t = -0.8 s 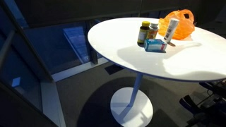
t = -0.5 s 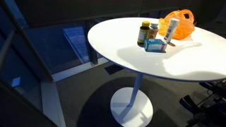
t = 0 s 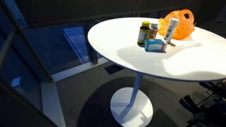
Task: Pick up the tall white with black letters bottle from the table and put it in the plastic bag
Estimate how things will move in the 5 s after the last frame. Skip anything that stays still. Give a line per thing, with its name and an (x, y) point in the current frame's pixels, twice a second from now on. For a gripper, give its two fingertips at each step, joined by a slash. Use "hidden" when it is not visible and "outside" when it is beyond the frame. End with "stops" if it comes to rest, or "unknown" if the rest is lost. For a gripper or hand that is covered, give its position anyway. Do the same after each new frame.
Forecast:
tall white bottle with black letters: (171, 31) (171, 31) (171, 31) (171, 31) (171, 31) (171, 31) (171, 31) (171, 31) (171, 31) (173, 20) (184, 2)
black robot gripper: outside outside outside outside (188, 2)/(200, 1) (179, 12)/(190, 13) (170, 19)/(183, 17) (167, 22)/(178, 20) (169, 24)/(176, 20) (172, 14)/(179, 9) outside

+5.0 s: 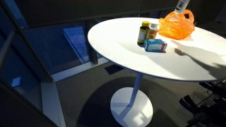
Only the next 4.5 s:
tall white bottle with black letters: (184, 2) (194, 0) (200, 1) (198, 7) (193, 13) (187, 20) (182, 25) (180, 27) (179, 27) (178, 27)
black robot gripper: outside outside outside outside outside (185, 14)/(192, 10) (179, 19)/(187, 15) (178, 21)/(186, 17) outside outside

